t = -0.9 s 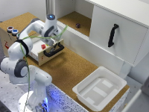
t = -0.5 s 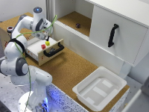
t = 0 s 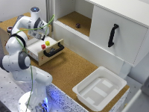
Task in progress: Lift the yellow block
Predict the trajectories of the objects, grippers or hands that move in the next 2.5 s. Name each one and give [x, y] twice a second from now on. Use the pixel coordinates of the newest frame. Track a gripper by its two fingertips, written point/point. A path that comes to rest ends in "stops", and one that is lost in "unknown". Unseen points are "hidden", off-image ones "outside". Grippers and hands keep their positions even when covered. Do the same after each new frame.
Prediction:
gripper: [44, 35]/[36, 32] [46, 38]/[39, 34] [49, 39]/[43, 35] [50, 41]/[45, 37] [50, 42]/[45, 39] [49, 41]/[47, 39]

